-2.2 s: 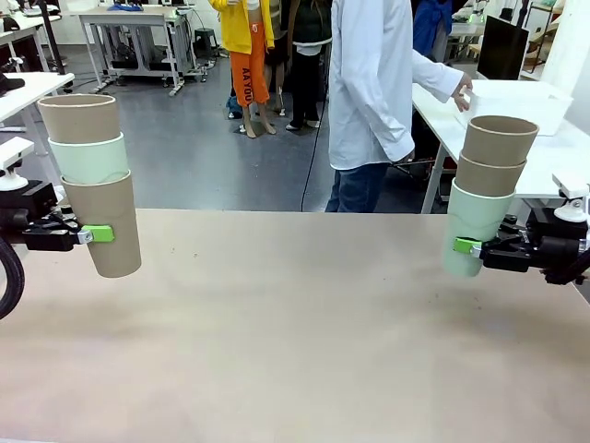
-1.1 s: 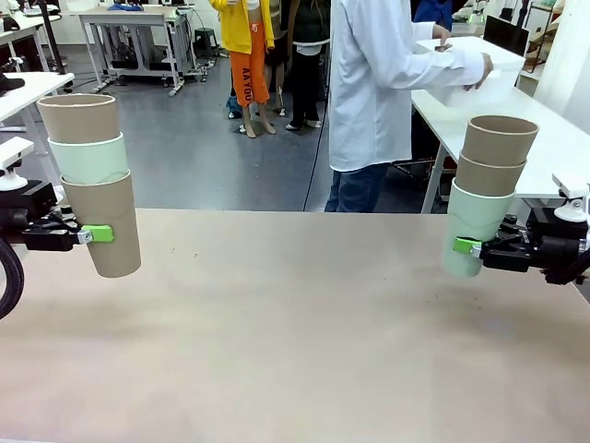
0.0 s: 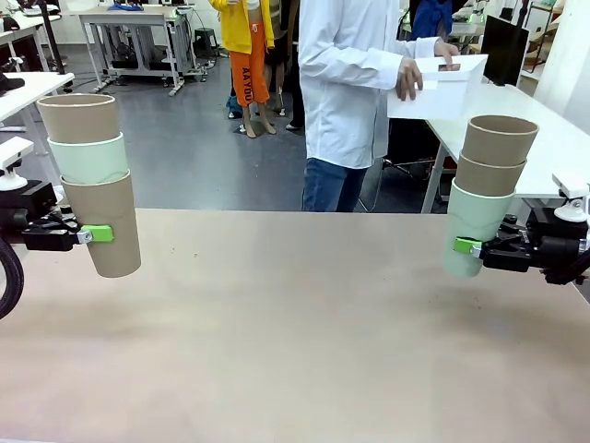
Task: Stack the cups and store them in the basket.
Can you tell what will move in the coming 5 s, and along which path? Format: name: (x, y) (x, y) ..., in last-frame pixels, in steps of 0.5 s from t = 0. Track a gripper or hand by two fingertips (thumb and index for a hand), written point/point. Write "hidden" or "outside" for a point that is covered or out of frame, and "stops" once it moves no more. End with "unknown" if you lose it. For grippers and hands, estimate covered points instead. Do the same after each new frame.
green-brown-brown cup stack: (485, 194) (485, 194) (485, 194) (485, 194) (485, 194) (485, 194) (485, 194) (485, 194) (486, 193) (486, 191) (482, 174)
white plastic basket: (436, 87) (401, 115) (342, 143) (308, 163) (298, 214) (297, 245) (301, 252) stops
hand on the left: (420, 87)/(412, 99) (351, 113)/(347, 125) (268, 127)/(260, 135) (232, 136)/(223, 145) (213, 172)/(206, 188) (203, 198)/(197, 218) (204, 205)/(199, 227) (206, 208)/(201, 229) (213, 197)/(204, 219) (222, 182)/(208, 206) (228, 171)/(211, 197)
hand on the right: (449, 66)/(456, 66) (439, 83)/(448, 83) (402, 102)/(411, 108) (383, 118)/(392, 133) (390, 165)/(396, 189) (397, 195)/(400, 223) (401, 201)/(404, 231) (403, 211)/(404, 239) (402, 224)/(400, 247) (401, 237)/(395, 255) (402, 244)/(393, 260)
robot's right gripper: (449, 224)/(450, 242) (449, 224)/(450, 242) (449, 224)/(450, 242) (449, 224)/(450, 242) (449, 224)/(450, 242) (449, 224)/(450, 242) (449, 224)/(450, 242) (449, 224)/(450, 242) (449, 224)/(450, 242) (449, 224)/(450, 242) (454, 207)/(456, 226)

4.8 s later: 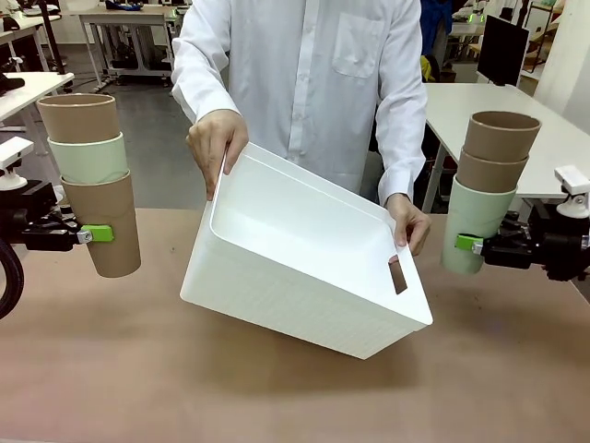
green-brown-brown cup stack: (487, 190) (476, 149) (425, 154) (348, 188) (336, 235) (331, 250) (329, 251) (319, 252) (307, 254) (308, 261) (317, 280)
robot's right gripper: (450, 221)/(451, 239) (457, 185)/(458, 206) (405, 190)/(399, 215) (369, 226)/(359, 257) (362, 258)/(353, 291) (360, 271)/(352, 305) (361, 272)/(352, 306) (346, 269)/(340, 299) (325, 276)/(321, 307) (329, 282)/(324, 316) (340, 266)/(334, 302)

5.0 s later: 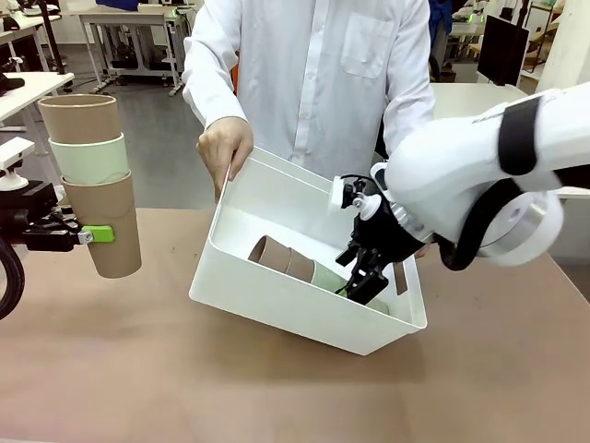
brown-green-brown cup stack: (96, 183) (96, 183) (96, 183) (96, 183) (96, 183) (96, 183) (96, 183) (96, 183) (99, 160) (108, 104) (195, 99)
green-brown-brown cup stack: (317, 280) (322, 282) (325, 282) (325, 275) (323, 275) (326, 271) (312, 273) (288, 281) (285, 281) (279, 281) (277, 281)
white plastic basket: (308, 253) (310, 251) (313, 249) (312, 243) (311, 243) (315, 242) (321, 240) (319, 242) (316, 243) (311, 243) (310, 242)
hand on the left: (230, 179)/(218, 201) (225, 181)/(213, 201) (218, 185)/(209, 203) (210, 194)/(205, 212) (207, 193)/(204, 213) (208, 199)/(206, 217) (212, 216)/(214, 234) (213, 228)/(216, 245) (209, 229)/(213, 246) (204, 228)/(208, 246) (202, 226)/(206, 244)
hand on the right: (403, 246)/(395, 264) (407, 237)/(401, 254) (412, 223)/(407, 240) (416, 199)/(414, 217) (414, 201)/(412, 218) (415, 189)/(415, 207) (414, 167)/(417, 185) (407, 160)/(412, 177) (402, 161)/(409, 178) (399, 162)/(405, 179) (398, 162)/(404, 178)
robot's left gripper: (113, 234)/(134, 212) (113, 234)/(134, 212) (113, 234)/(134, 212) (114, 234)/(134, 212) (114, 234)/(135, 212) (114, 234)/(134, 212) (114, 234)/(135, 212) (114, 234)/(135, 212) (104, 222)/(127, 198) (116, 169)/(139, 149) (186, 166)/(198, 147)
robot's right gripper: (340, 266)/(334, 302) (400, 214)/(394, 244) (485, 165)/(486, 188) (523, 167)/(533, 193) (515, 168)/(524, 195) stops

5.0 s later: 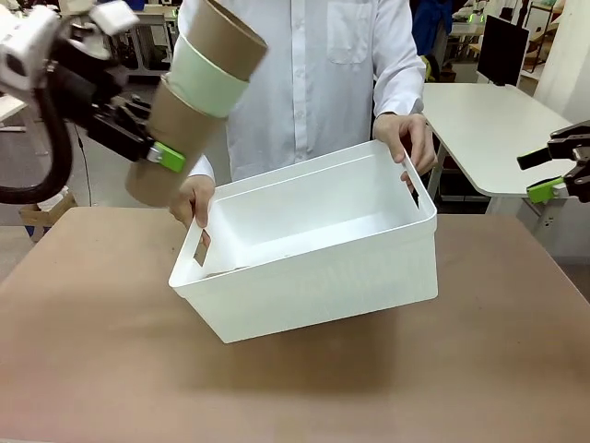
brown-green-brown cup stack: (195, 99) (241, 132) (288, 166) (303, 187) (312, 206) (314, 219) (306, 236) (305, 246) (308, 250) (305, 247) (300, 237)
green-brown-brown cup stack: (277, 281) (278, 280) (278, 280) (280, 280) (284, 281) (286, 282) (286, 284) (289, 285) (293, 284) (291, 281) (287, 268)
white plastic basket: (310, 242) (309, 242) (309, 243) (311, 243) (315, 244) (316, 245) (316, 247) (320, 248) (324, 247) (323, 245) (319, 237)
hand on the left: (202, 226)/(206, 244) (202, 225)/(206, 243) (203, 224)/(206, 242) (207, 225)/(210, 243) (210, 226)/(213, 244) (211, 228)/(213, 246) (212, 230)/(213, 246) (216, 231)/(216, 247) (218, 230)/(219, 247) (217, 224)/(218, 242) (214, 207)/(213, 225)
hand on the right: (398, 162)/(404, 178) (398, 163)/(404, 180) (398, 164)/(404, 181) (401, 163)/(406, 183) (405, 164)/(410, 184) (405, 166)/(411, 187) (404, 172)/(408, 192) (407, 172)/(410, 192) stops
robot's left gripper: (186, 166)/(198, 147) (239, 194)/(246, 174) (265, 209)/(268, 190) (282, 230)/(282, 210) (294, 247)/(291, 226) (298, 256)/(294, 234) (293, 264)/(290, 239) (290, 259)/(288, 233) (245, 198)/(250, 177) (129, 133)/(148, 123) (82, 142)/(112, 127)

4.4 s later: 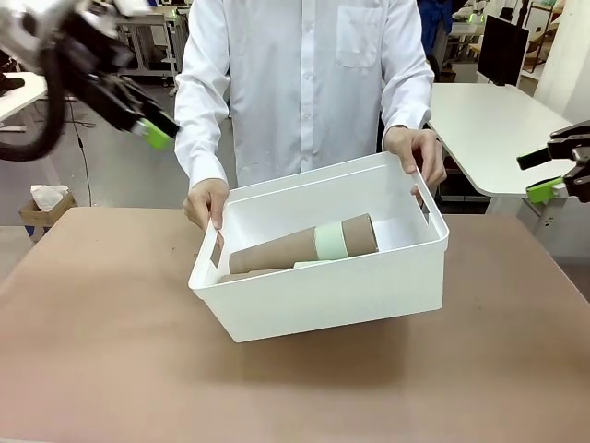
brown-green-brown cup stack: (306, 249) (301, 239) (296, 228) (291, 214) (290, 188) (291, 164) (301, 153) (312, 141) (336, 131) (406, 103) hidden
green-brown-brown cup stack: (291, 283) (288, 270) (285, 257) (282, 246) hidden hidden hidden hidden hidden hidden hidden
white plastic basket: (324, 246) (320, 239) (316, 231) (312, 219) (307, 189) (305, 163) (315, 152) (324, 140) (347, 130) (411, 107) (441, 99)
hand on the left: (218, 228)/(219, 246) (215, 210)/(214, 229) (212, 192)/(210, 212) (211, 173)/(207, 192) (221, 149)/(215, 161) (231, 130)/(223, 136) (238, 127)/(233, 136) (244, 125)/(242, 137) (275, 118)/(273, 130) (370, 102)/(363, 112) (419, 95)/(412, 105)
hand on the right: (410, 172)/(415, 191) (411, 172)/(414, 192) (411, 172)/(412, 192) (408, 168)/(408, 188) (391, 146)/(392, 164) (377, 126)/(379, 142) (375, 112)/(378, 128) (372, 99)/(377, 114) (384, 89)/(393, 102) (425, 66)/(434, 66) (436, 63)/(444, 62)
robot's left gripper: (155, 141)/(170, 130) (83, 136)/(112, 123) (82, 142)/(112, 127) stops

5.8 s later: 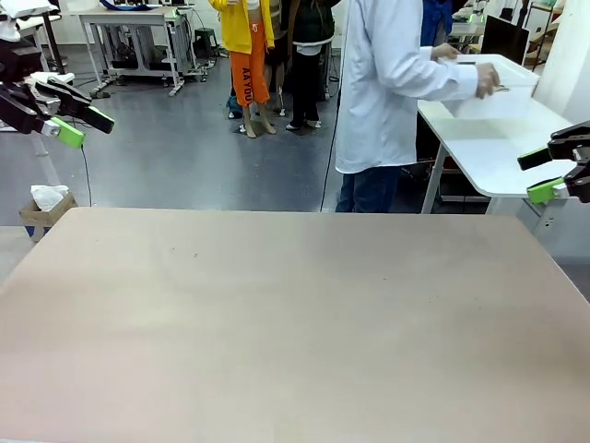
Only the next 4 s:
white plastic basket: (490, 86) (495, 95) (500, 104) (504, 111) stops
hand on the left: (498, 84)/(490, 95) (506, 93)/(497, 105) (514, 102)/(504, 114) (506, 115)/(496, 128) (435, 148)/(427, 157) (386, 167)/(379, 174) (372, 172)/(365, 179) (370, 173)/(363, 181) (386, 169)/(378, 175)

